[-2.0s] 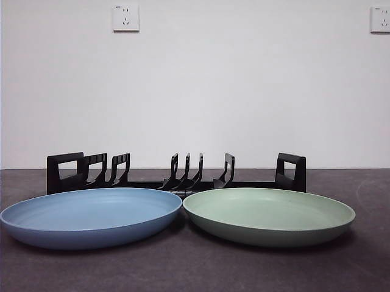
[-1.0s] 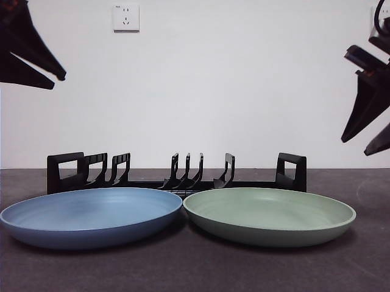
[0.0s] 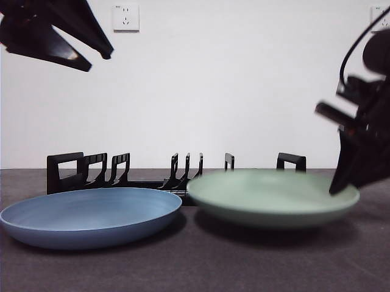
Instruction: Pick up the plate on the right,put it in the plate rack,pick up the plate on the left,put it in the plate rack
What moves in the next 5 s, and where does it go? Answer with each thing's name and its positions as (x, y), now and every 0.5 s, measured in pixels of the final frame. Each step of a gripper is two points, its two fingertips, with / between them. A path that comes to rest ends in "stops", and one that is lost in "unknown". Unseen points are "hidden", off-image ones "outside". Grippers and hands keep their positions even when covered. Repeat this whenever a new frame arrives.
green plate: (273, 199) (244, 124) (213, 96) (190, 97) (149, 80) (117, 77) (110, 123) (109, 136) stops
left gripper: (110, 56)/(90, 68) (156, 51)/(149, 75) (165, 90)/(162, 115) (181, 87)/(181, 102) (165, 54)/(161, 61) (125, 42)/(122, 47) (120, 90)/(118, 95) (121, 101)/(115, 108) (121, 54)/(101, 70) outside outside
right gripper: (331, 193)/(337, 198) (311, 116)/(319, 122) (290, 93)/(299, 103) (274, 45)/(303, 65) outside (317, 0)/(339, 1) (316, 0)/(339, 2) (308, 3)/(333, 10) (253, 39)/(280, 64) (187, 158)/(215, 177) (172, 208)/(189, 218)

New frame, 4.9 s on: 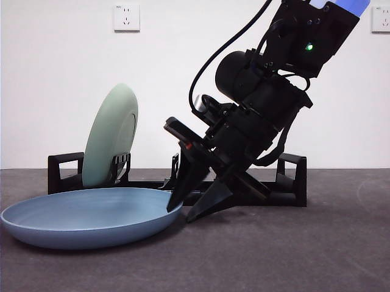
blue plate: (91, 218) (107, 187) (177, 121) (209, 86) (205, 91) (229, 56) (217, 35) (217, 61) (216, 69) (217, 93) (218, 122)
left gripper: outside outside (186, 36)/(182, 61) (203, 76)/(199, 99) (212, 88)/(208, 102) (256, 27)/(251, 35) outside (229, 26)/(225, 29) (227, 23)/(223, 26) (229, 48)/(225, 51) (233, 77)/(230, 81)
right gripper: (169, 210)/(188, 221) (194, 189)/(199, 193) (249, 127)/(254, 131) (277, 91)/(283, 95) (279, 56)/(298, 69) outside outside outside outside outside outside

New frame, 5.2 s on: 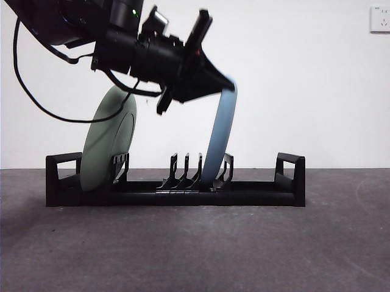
blue plate: (219, 131) (226, 140) stops
left gripper: (235, 87)/(231, 91) (245, 80)/(234, 97) (213, 0)/(205, 11) outside outside outside outside outside outside outside outside

